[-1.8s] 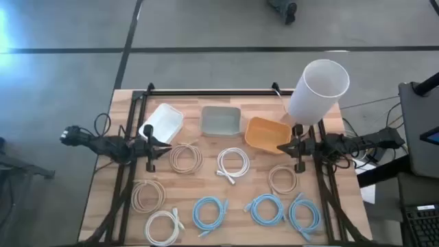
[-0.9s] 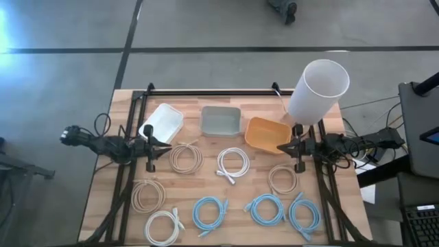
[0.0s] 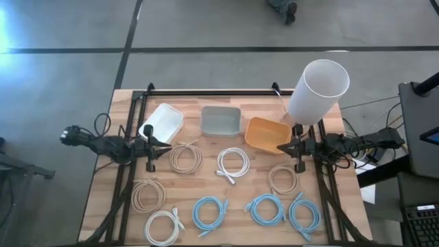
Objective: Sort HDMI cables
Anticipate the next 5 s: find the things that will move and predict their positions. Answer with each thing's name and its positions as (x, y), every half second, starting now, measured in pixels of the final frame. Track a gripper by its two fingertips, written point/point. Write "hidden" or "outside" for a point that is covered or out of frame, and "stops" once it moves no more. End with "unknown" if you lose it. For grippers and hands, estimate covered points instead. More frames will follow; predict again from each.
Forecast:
robot's left gripper: (172, 146)/(172, 149) (172, 146)/(172, 149) (172, 146)/(172, 149) (172, 146)/(172, 149) (172, 146)/(172, 149) (172, 146)/(172, 149) (171, 145)/(171, 149) (169, 141)/(169, 145) (172, 139)/(173, 149) (179, 143)/(180, 152) (184, 160)/(185, 169)
robot's right gripper: (277, 147)/(277, 147) (277, 147)/(277, 147) (277, 147)/(277, 147) (277, 147)/(277, 147) (277, 147)/(277, 147) (277, 147)/(277, 147) (282, 139)/(282, 139) (283, 138)/(283, 138) (263, 131)/(263, 129) (239, 141)/(241, 135) (226, 148)/(228, 141)

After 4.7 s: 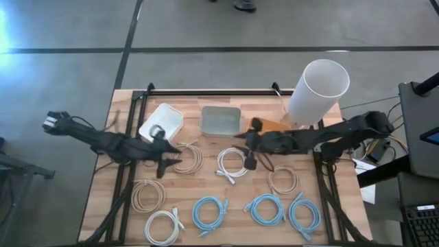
beige coiled cable: (186, 158) (186, 159) (186, 160) (189, 154) (182, 136) (161, 121) (156, 121) (157, 124) stops
robot's left gripper: (182, 153)/(183, 162) (185, 163)/(186, 171) (187, 170)/(188, 176) (193, 173)/(193, 174) (183, 146)/(183, 147) (164, 131)/(165, 132) (164, 131)/(165, 131) (165, 134)/(166, 135) (165, 130)/(168, 134) (173, 130)/(177, 134) (179, 157)/(180, 163)

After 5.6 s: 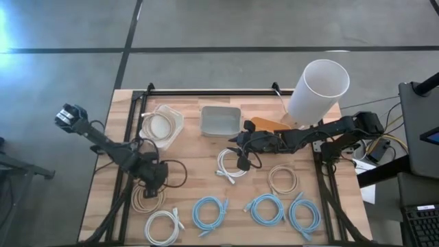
beige coiled cable: (147, 196) (149, 196) (157, 193) (161, 163) (165, 132) (165, 126) stops
robot's left gripper: (158, 176)/(158, 184) (154, 178)/(154, 185) (158, 180)/(158, 181) (171, 145)/(171, 146) (159, 118)/(160, 119) (149, 116)/(150, 117) (150, 116)/(154, 120) (152, 114)/(157, 118) (186, 131)/(188, 138) (189, 139)/(191, 145) (189, 139)/(191, 146)
robot's right gripper: (227, 147)/(228, 142) (227, 147)/(228, 142) (227, 147)/(228, 142) (227, 148)/(228, 142) (227, 147)/(228, 142) (228, 148)/(229, 142) (229, 148)/(230, 143) (229, 149)/(230, 143) (227, 154)/(228, 147) (223, 165)/(224, 159) (220, 167)/(223, 162)

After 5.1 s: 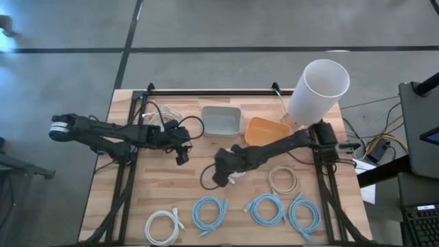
white coiled cable: (233, 164) (236, 161) (235, 161) (235, 161) (232, 161) (223, 158) (217, 142) (219, 120) (221, 115) stops
robot's left gripper: (189, 139)/(191, 146) (189, 139)/(191, 145) (189, 139)/(192, 145) (189, 139)/(192, 145) (189, 139)/(192, 145) (189, 139)/(191, 145) (189, 141)/(192, 147) (189, 141)/(191, 147) (189, 141)/(191, 147) (189, 141)/(191, 147) (190, 150)/(191, 156)
robot's right gripper: (217, 169)/(221, 164) (215, 167)/(218, 162) (223, 164)/(227, 160) (224, 170)/(227, 166) (224, 174)/(226, 169) (218, 173)/(218, 172) (219, 159)/(220, 156) (214, 129)/(215, 127) (215, 128)/(216, 125) (214, 129)/(216, 123) (209, 136)/(210, 131)

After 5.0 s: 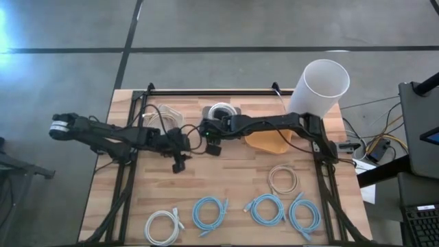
white coiled cable: (163, 228) (163, 228) (163, 228) (164, 227) (165, 225) (176, 200) (195, 162) (202, 149) (203, 141) (205, 138) (207, 136)
robot's left gripper: (190, 150)/(191, 156) (183, 181)/(181, 187) (171, 197)/(169, 206) (166, 211)/(164, 219) (166, 209)/(165, 214) (173, 191)/(173, 191) (188, 151)/(188, 151) (196, 138)/(196, 138) (192, 130)/(193, 130) (194, 128)/(194, 129) (196, 128)/(196, 128)
robot's right gripper: (209, 136)/(210, 131) (212, 152)/(213, 148) (209, 160)/(210, 156) (208, 160)/(209, 156) (208, 161)/(208, 156) (213, 157)/(214, 153) (223, 152)/(224, 148) (217, 151)/(218, 147) (215, 145)/(217, 141) (215, 139)/(218, 135) (215, 138)/(217, 134)

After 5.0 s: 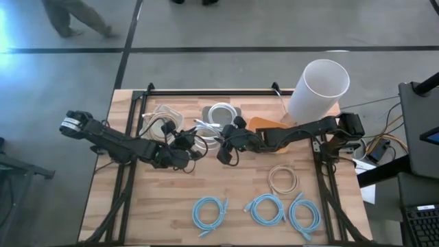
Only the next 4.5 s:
white coiled cable: (207, 136) (209, 134) (211, 132) (218, 125) (223, 120) (224, 119) stops
robot's left gripper: (196, 128)/(196, 128) (196, 129)/(197, 129) (196, 128)/(200, 132) (195, 127)/(200, 133) (194, 128)/(199, 134) (193, 128)/(198, 134) (193, 128)/(198, 134) (193, 128)/(198, 133) (198, 135)/(202, 141) (200, 141)/(203, 148)
robot's right gripper: (215, 138)/(217, 134) (216, 135)/(217, 135) (218, 135)/(218, 134) (227, 127)/(228, 127) (230, 121)/(230, 121) (230, 123)/(232, 122) (231, 119)/(235, 115) (228, 127)/(230, 122) (225, 164)/(226, 158) (249, 171)/(252, 167)

